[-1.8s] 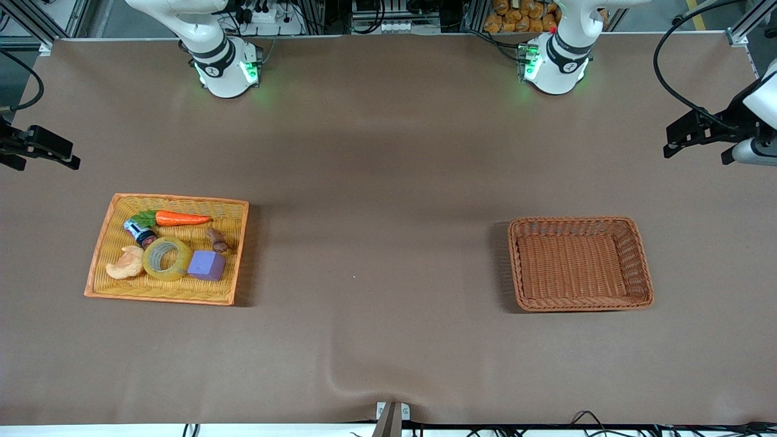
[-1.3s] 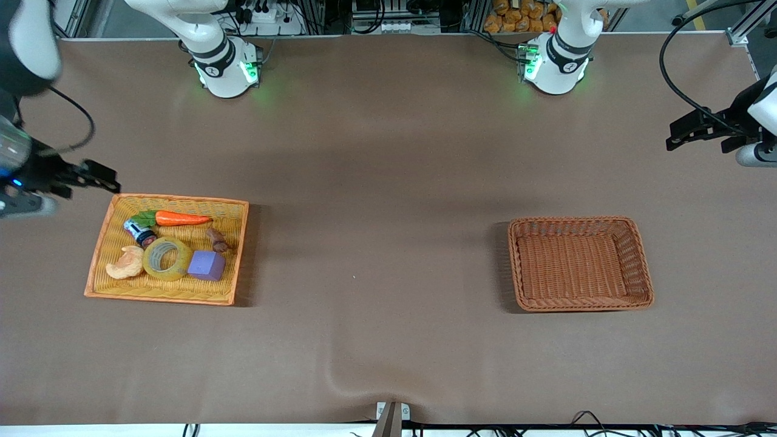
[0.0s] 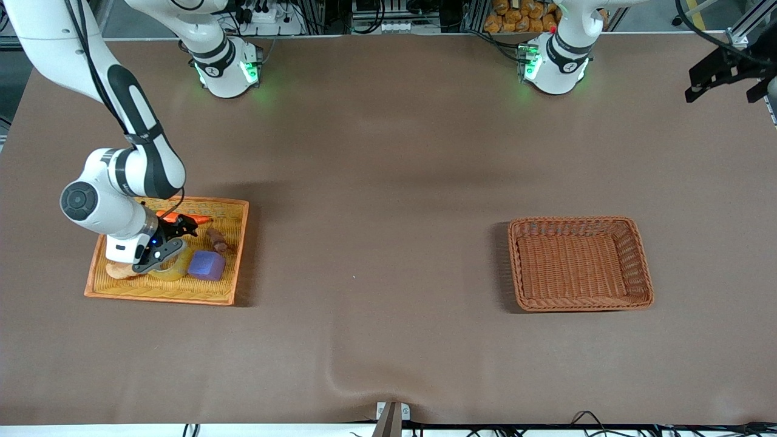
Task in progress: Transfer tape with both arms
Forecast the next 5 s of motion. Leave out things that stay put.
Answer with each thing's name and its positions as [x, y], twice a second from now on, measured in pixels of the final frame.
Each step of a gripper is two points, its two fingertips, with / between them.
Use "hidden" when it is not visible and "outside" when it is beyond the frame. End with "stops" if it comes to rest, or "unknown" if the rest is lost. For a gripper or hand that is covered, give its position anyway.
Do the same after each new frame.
yellow tape roll: [168, 259] [170, 258] [173, 258] [193, 254] [324, 233] [390, 233] [399, 232] stops
robot's left gripper: [688, 100]/[745, 99] [696, 114]/[754, 114] [712, 128]/[771, 128] [650, 133]/[690, 144] [710, 103]/[731, 127] [565, 169]/[602, 175] [521, 235]/[552, 227] [464, 250]/[497, 239] [422, 252]/[454, 240] [394, 239]/[425, 230] [392, 232]/[422, 224]
robot's right gripper: [163, 252]/[192, 234] [173, 252]/[188, 242] [167, 247]/[174, 243] [204, 240]/[212, 235] [344, 220]/[352, 219] [409, 231]/[416, 230] [406, 235]/[424, 234] [346, 238]/[382, 235] [255, 236]/[294, 234] [135, 210]/[178, 212] [77, 178]/[121, 182]

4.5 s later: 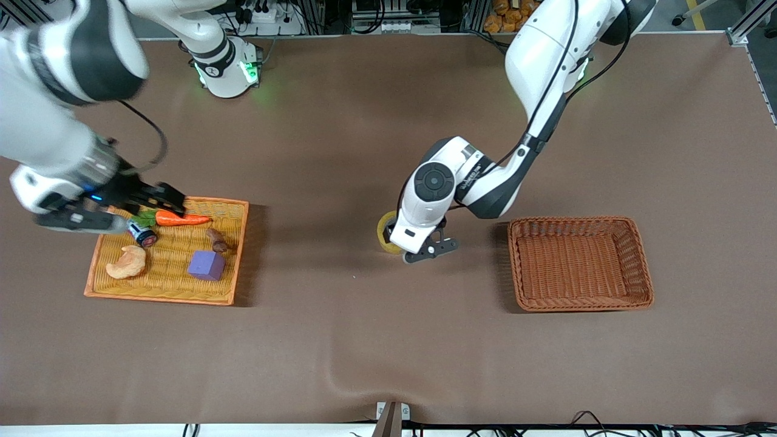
yellow tape roll: [398, 232] [399, 230] [400, 228] [410, 228] [455, 242] [581, 278] [610, 272] [593, 258] [582, 257] stops
robot's left gripper: [394, 240]/[426, 231] [392, 233]/[422, 224] [404, 225]/[418, 222] [416, 221]/[424, 219] [462, 232]/[470, 227] [606, 275]/[611, 267] [623, 250]/[628, 243] [601, 240]/[606, 233] [589, 248]/[595, 242] stops
robot's right gripper: [140, 212]/[182, 213] [79, 178]/[123, 182] [51, 178]/[98, 177] [35, 177]/[85, 177] [28, 175]/[78, 176] [29, 174]/[78, 175] [29, 174]/[79, 175] [26, 174]/[74, 175] [26, 174]/[73, 175] [26, 174]/[72, 175] [19, 173]/[65, 175]

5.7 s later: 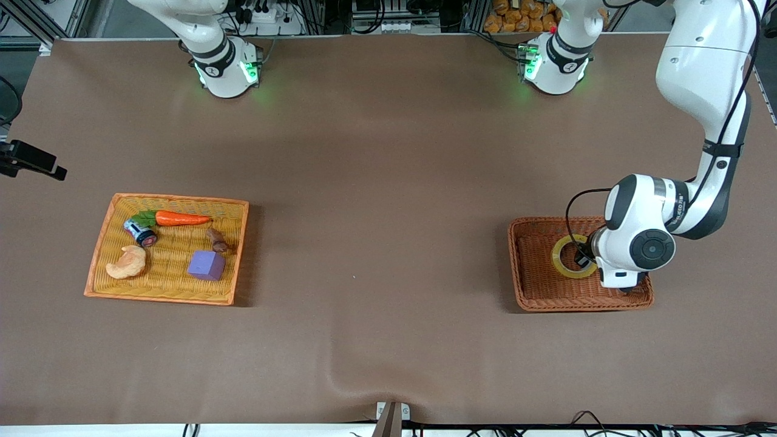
robot's left gripper: [583, 247]/[588, 241] [581, 247]/[586, 241] [580, 247]/[586, 239] [572, 256]/[593, 231] [579, 266]/[598, 238] [610, 283]/[620, 247] [636, 262]/[644, 224] [636, 224]/[662, 193] [630, 164]/[675, 153] [638, 150]/[688, 150] [647, 132]/[700, 137]
robot's right gripper: [18, 172]/[63, 175] [16, 172]/[61, 175] [15, 172]/[59, 175] [13, 172]/[57, 175] [13, 172]/[57, 175] [13, 172]/[57, 175] [13, 172]/[57, 175] [13, 172]/[57, 175] [12, 172]/[56, 176] [15, 176]/[62, 179] [30, 190]/[79, 191]

